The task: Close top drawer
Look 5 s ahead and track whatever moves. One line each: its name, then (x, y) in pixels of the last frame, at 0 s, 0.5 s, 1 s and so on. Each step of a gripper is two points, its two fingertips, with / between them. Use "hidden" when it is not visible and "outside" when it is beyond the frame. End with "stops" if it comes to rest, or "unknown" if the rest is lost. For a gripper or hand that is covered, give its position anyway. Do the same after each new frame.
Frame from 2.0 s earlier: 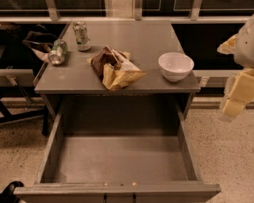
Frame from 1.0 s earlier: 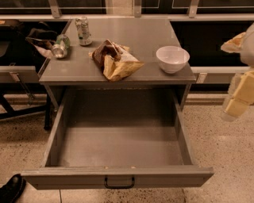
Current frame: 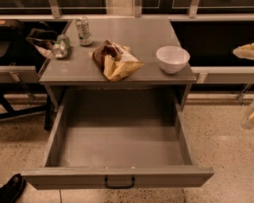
robot gripper: (233, 52)/(244, 126) (234, 58)/(245, 136) (235, 77)/(245, 164) (242, 96)/(246, 175) (249, 116)/(246, 186) (250, 132)/(244, 184) (237, 142)/(237, 156) (223, 145)/(222, 154) (218, 147)/(217, 153) (207, 158)/(206, 164) (194, 170)/(193, 175)

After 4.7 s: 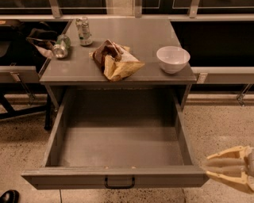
gray top drawer: (119, 136) (119, 136) (119, 136) (119, 136) (119, 136) (119, 136) (119, 136) (119, 130) (120, 124) stops
robot gripper: (204, 163)/(203, 168) (189, 174)/(188, 179) (184, 178)/(184, 182) (181, 188)/(181, 192) (178, 194)/(178, 198) (174, 195)/(174, 198) (167, 184)/(167, 188) (162, 171)/(162, 174) (156, 158)/(156, 161) (156, 159)/(156, 162) (154, 160)/(154, 163)

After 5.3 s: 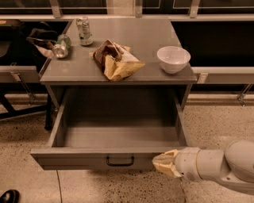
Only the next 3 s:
gray top drawer: (120, 124) (120, 119) (120, 117) (120, 117) (120, 117) (121, 115) (121, 113)
robot gripper: (153, 160)/(153, 163) (147, 152)/(147, 154) (142, 144)/(142, 147) (142, 144)/(142, 147) (142, 143)/(142, 146) (139, 139)/(139, 142) (136, 134)/(136, 136)

